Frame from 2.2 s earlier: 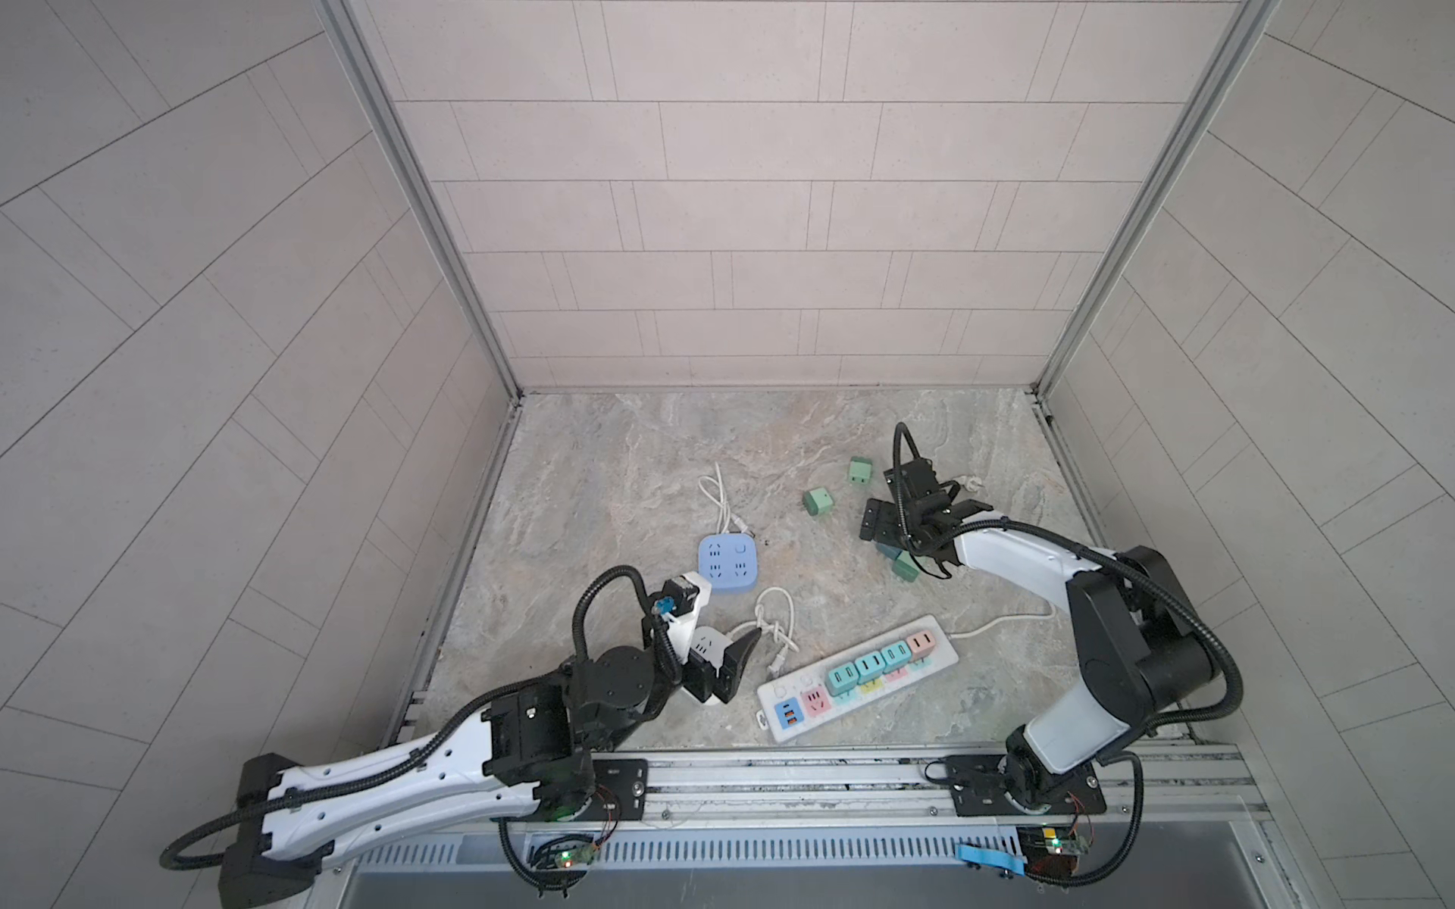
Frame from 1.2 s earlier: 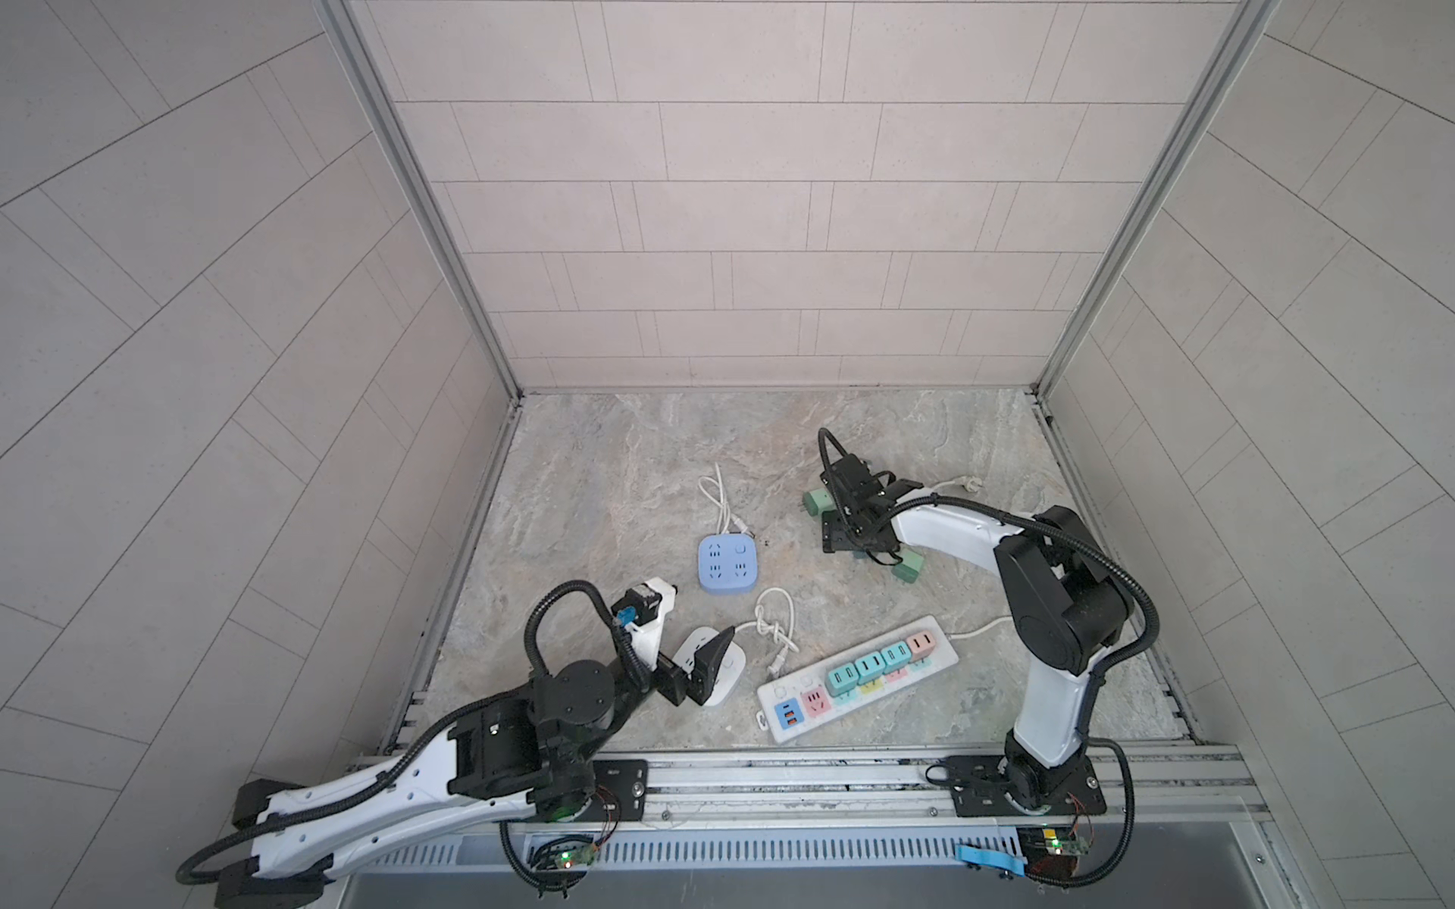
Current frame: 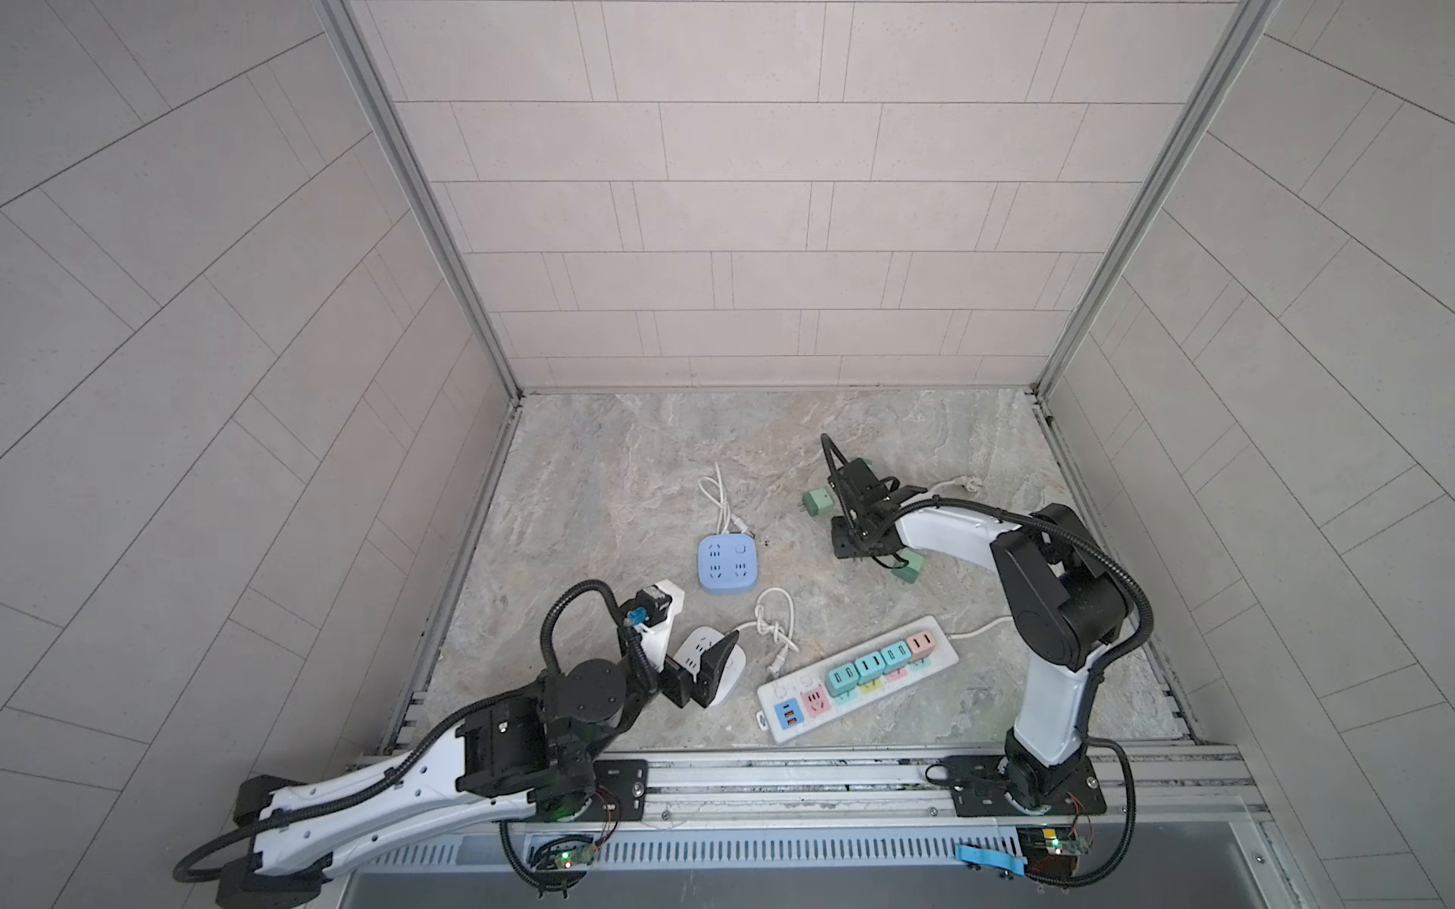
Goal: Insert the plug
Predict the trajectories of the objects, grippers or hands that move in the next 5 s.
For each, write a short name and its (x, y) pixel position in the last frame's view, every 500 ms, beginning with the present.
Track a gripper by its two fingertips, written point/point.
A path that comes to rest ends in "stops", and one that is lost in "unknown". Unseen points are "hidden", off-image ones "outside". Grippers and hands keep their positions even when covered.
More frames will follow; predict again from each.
teal plug adapter: hidden (848, 527) (843, 558) (836, 608) (829, 629) (820, 632) (817, 632) (814, 628) (812, 627) (740, 590) hidden
left gripper: (675, 607)/(741, 629) (687, 607)/(751, 633) (709, 605)/(770, 634) (740, 603)/(795, 634) (769, 604)/(820, 641) (786, 608)/(827, 645) (796, 614)/(824, 644) (802, 618)/(823, 639) (801, 618)/(821, 637) (727, 582)/(754, 599) (729, 597)/(754, 612)
right gripper: (841, 552)/(866, 541) (838, 542)/(864, 529) (831, 567)/(853, 546) (826, 623)/(839, 589) (822, 645)/(826, 612) (815, 648)/(816, 614) (812, 648)/(812, 614) (812, 646)/(810, 612) (801, 654)/(817, 588) (833, 607)/(877, 551) (898, 565)/(958, 533)

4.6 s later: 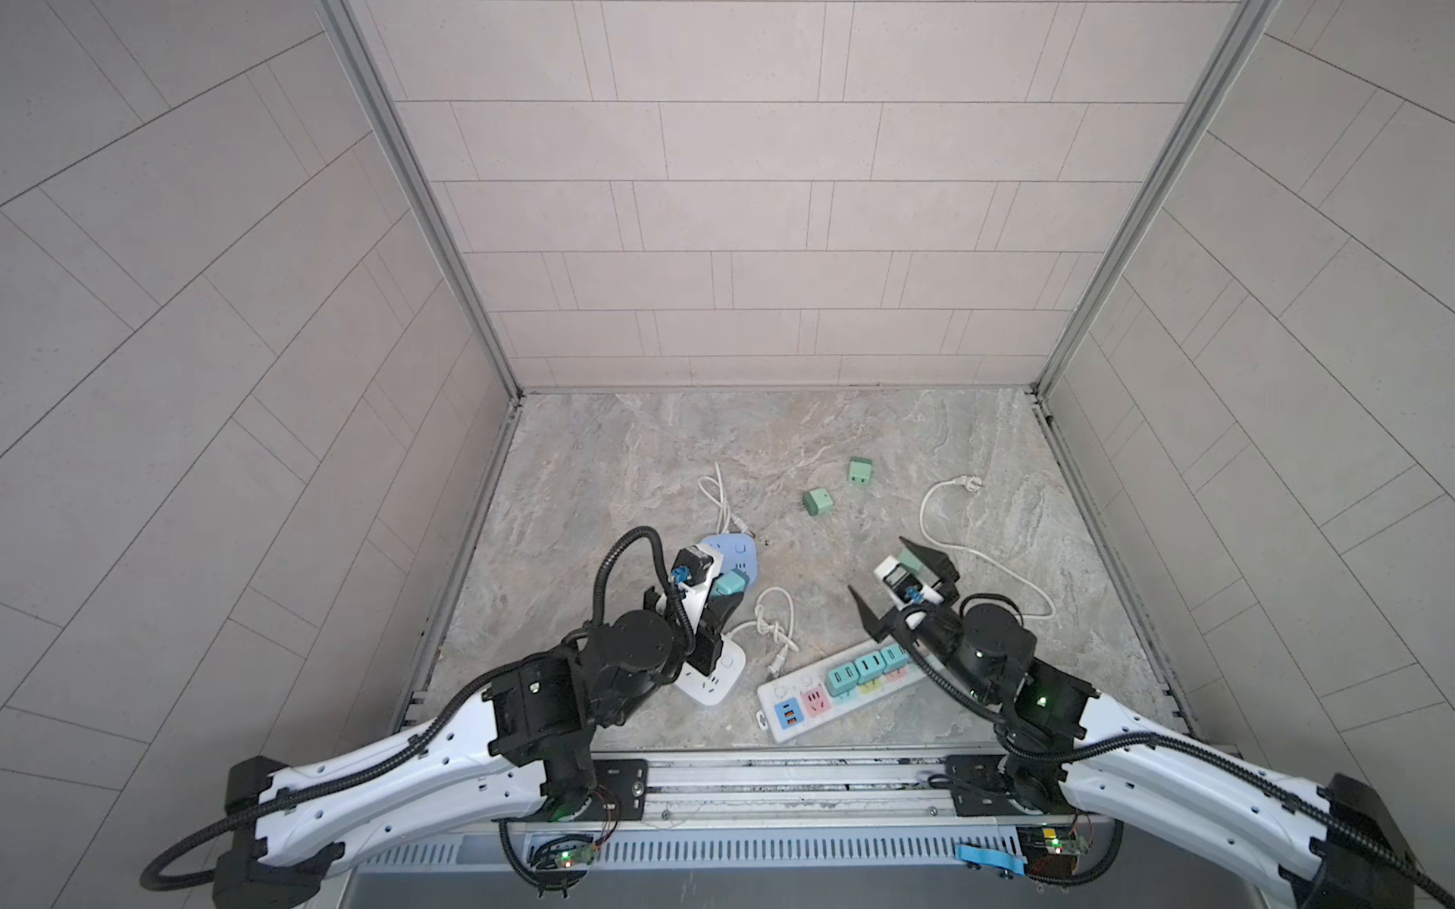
left gripper: (714, 577)/(741, 593) (731, 600)/(755, 615) (749, 623)/(770, 637) (784, 651)/(803, 663) (816, 676)/(832, 687) (818, 682)/(834, 693) (818, 684)/(834, 696) (817, 684)/(831, 698) (815, 682)/(827, 699) (809, 675)/(824, 705) (801, 668)/(822, 708)
right gripper: (848, 584)/(900, 536) (905, 562)/(966, 532) (962, 540)/(1032, 528) stops

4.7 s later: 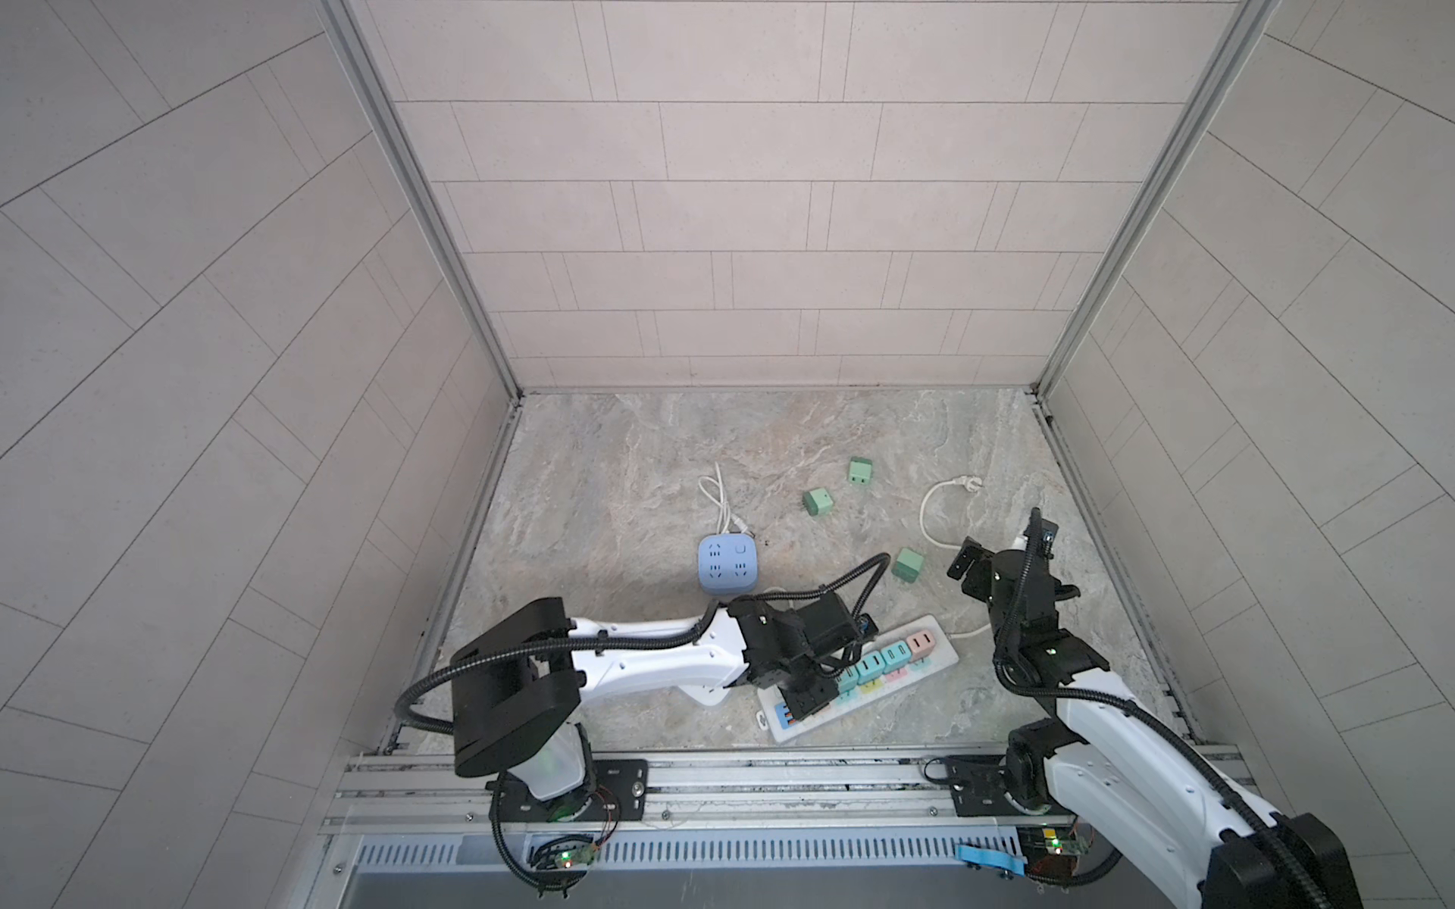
left gripper: (805, 670)/(823, 709) (797, 666)/(821, 707) (790, 661)/(820, 704) (782, 657)/(818, 702) (682, 617)/(743, 635) (624, 595)/(696, 598) (627, 591)/(697, 590) (641, 591)/(710, 593) stops
right gripper: (966, 539)/(1037, 527) (968, 539)/(1039, 529) (971, 539)/(1041, 530) (973, 539)/(1044, 532) (934, 511)/(1000, 502) (878, 482)/(935, 471) (837, 473)/(885, 463) (832, 474)/(875, 467) (837, 477)/(872, 470) (841, 492)/(866, 483) (843, 545)/(868, 535)

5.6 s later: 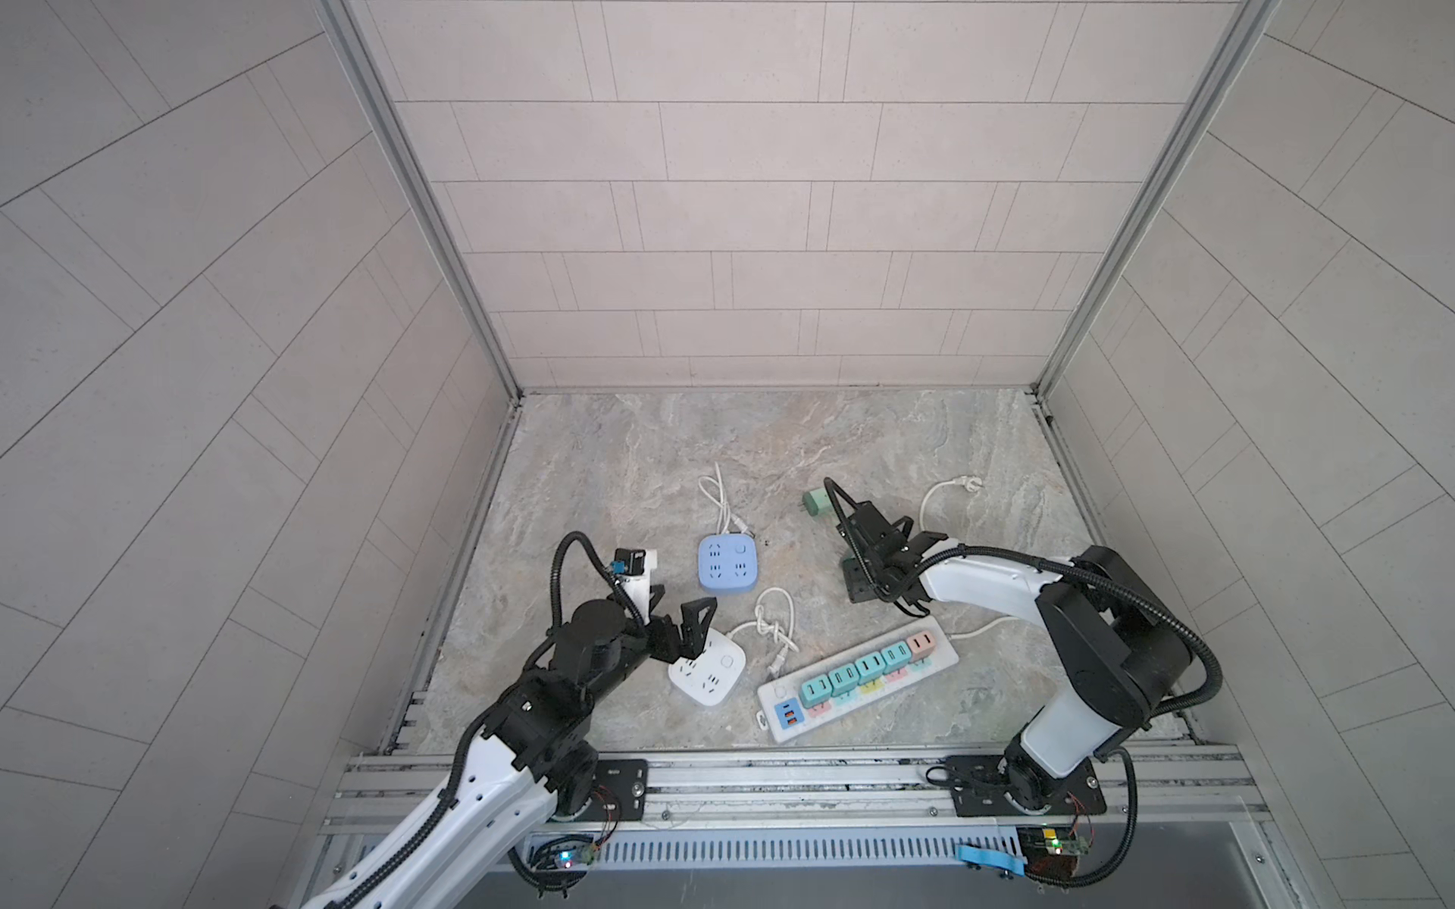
green plug adapter: (859, 566) (847, 544) (838, 531) (825, 516) (818, 514) hidden hidden (815, 524) (804, 562) (794, 598) (795, 598)
left gripper: (646, 591)/(716, 595) (648, 591)/(718, 597) (650, 591)/(720, 598) (652, 591)/(723, 600) (648, 588)/(718, 596) (614, 584)/(682, 583) (628, 579)/(695, 578) (676, 565)/(736, 578) (714, 569)/(759, 599) (751, 573)/(780, 618) (769, 578)/(788, 615)
right gripper: (850, 577)/(875, 564) (854, 561)/(879, 548) (847, 547)/(874, 534) (822, 530)/(851, 514) (812, 530)/(835, 512) (818, 534)/(841, 516) (813, 532)/(837, 513) (802, 537)/(825, 514) (793, 576)/(806, 550) (784, 611)/(789, 584) (786, 611)/(792, 584)

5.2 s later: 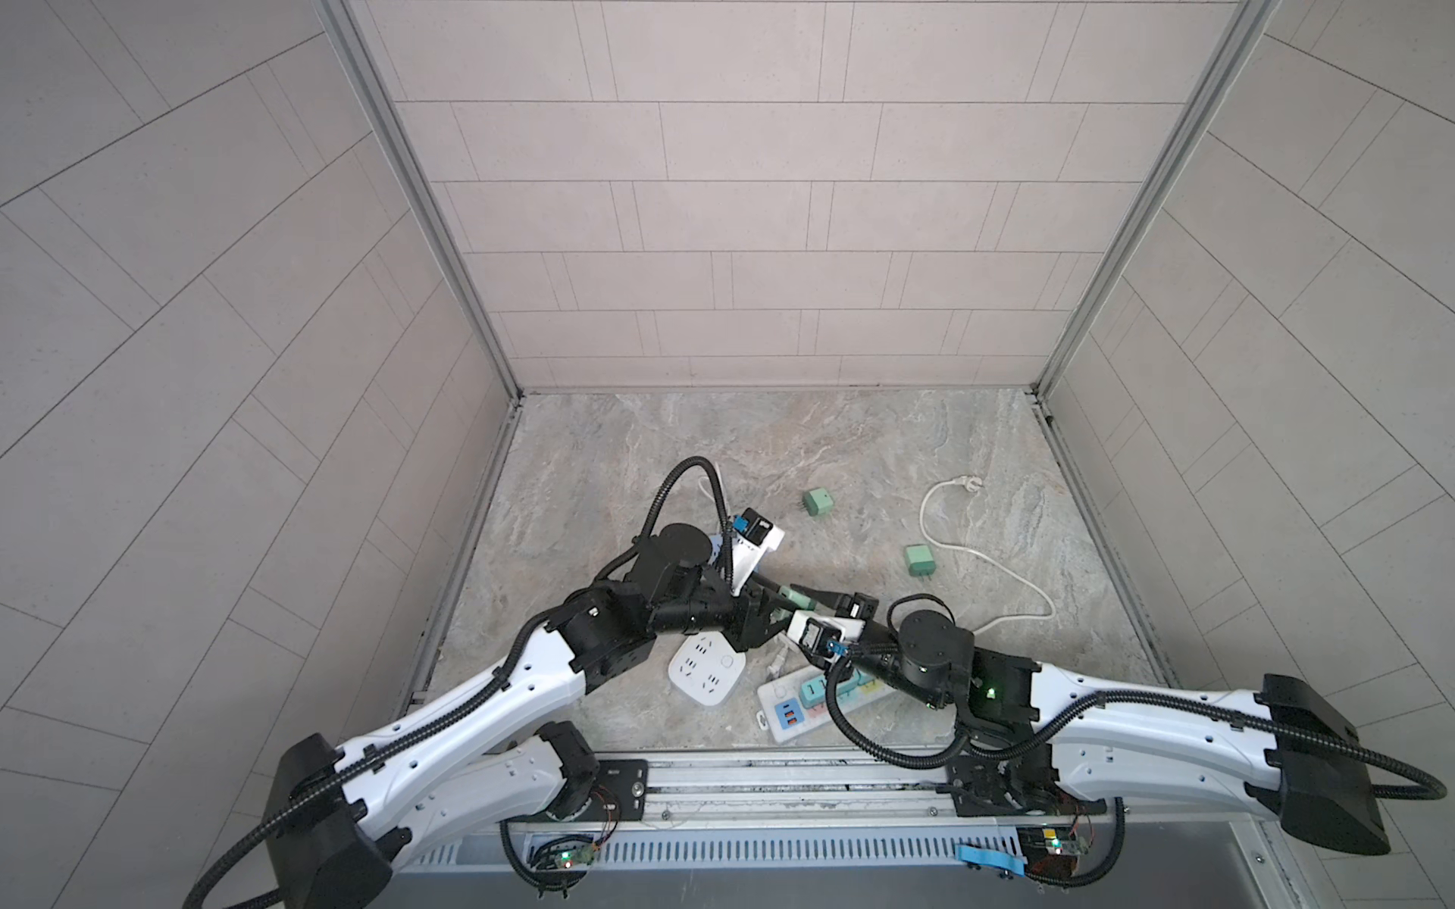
green plug adapter: (796, 598) (798, 586) (786, 538) hidden hidden hidden hidden hidden hidden hidden hidden
left gripper: (775, 579)/(791, 614) (785, 574)/(801, 599) (775, 527)/(792, 549) (748, 478)/(765, 497) (731, 517)/(748, 533) (723, 553)/(738, 567) (734, 548)/(748, 564) stops
right gripper: (787, 611)/(793, 584) (785, 614)/(800, 574) (824, 594)/(863, 550) (910, 549)/(974, 527) (934, 540)/(1002, 528) stops

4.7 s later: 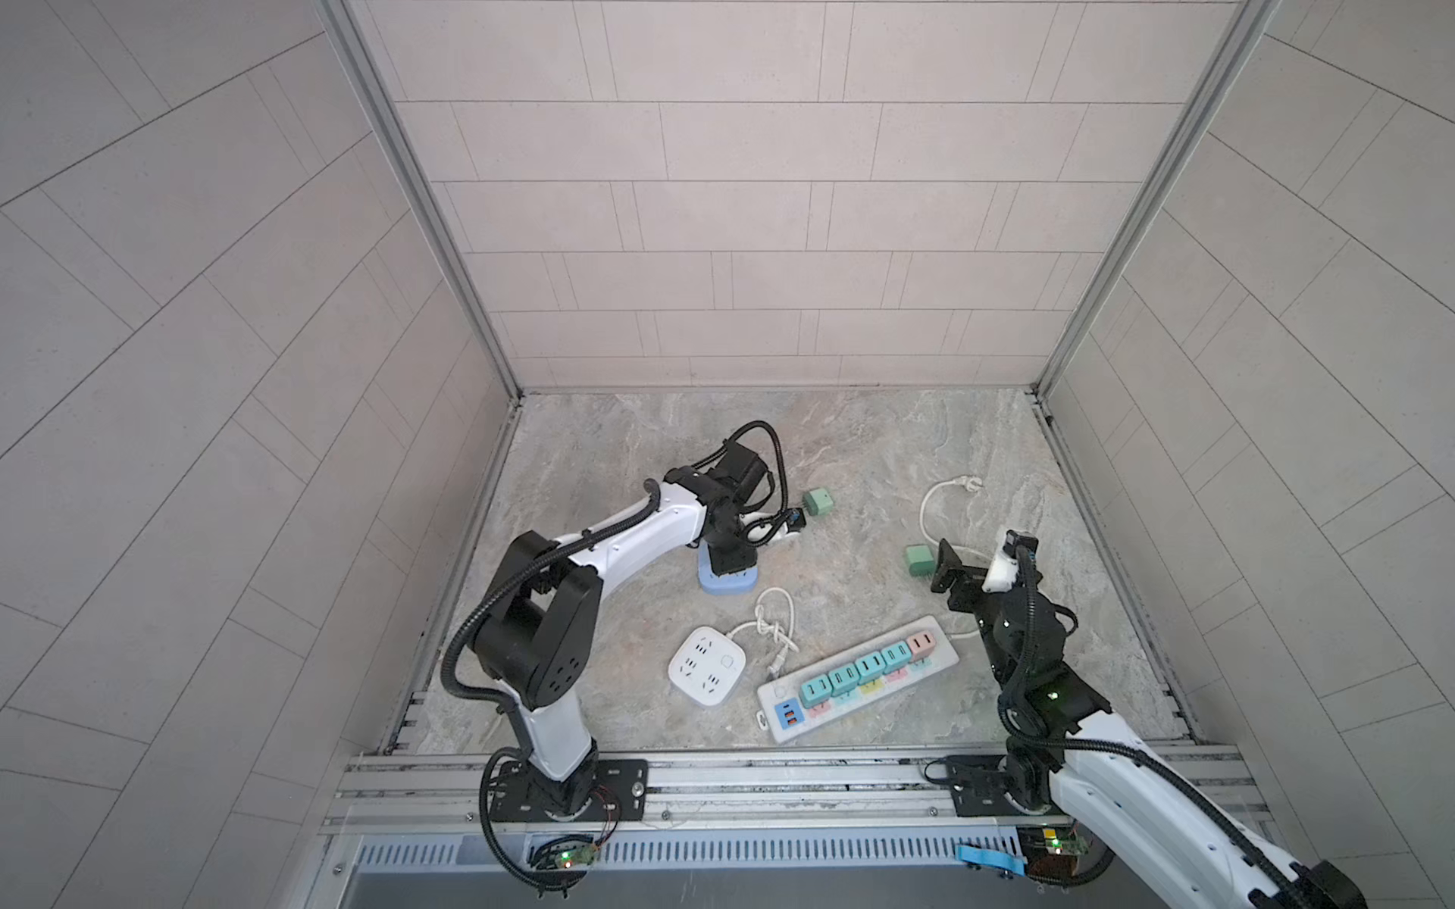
left gripper: (734, 545)/(748, 564) (735, 546)/(748, 564) (735, 547)/(751, 568) (728, 541)/(755, 578) (687, 536)/(732, 563) (623, 532)/(691, 532) (611, 555)/(680, 551) (599, 579)/(668, 571) (589, 598)/(659, 586) stops
right gripper: (943, 536)/(1012, 529) (943, 536)/(1012, 529) (943, 536)/(1011, 529) (942, 536)/(1010, 529) (948, 535)/(1016, 529) (959, 532)/(1028, 527) (935, 542)/(999, 534) (911, 553)/(971, 540) (882, 561)/(939, 545) (872, 551)/(928, 535) (866, 545)/(921, 529)

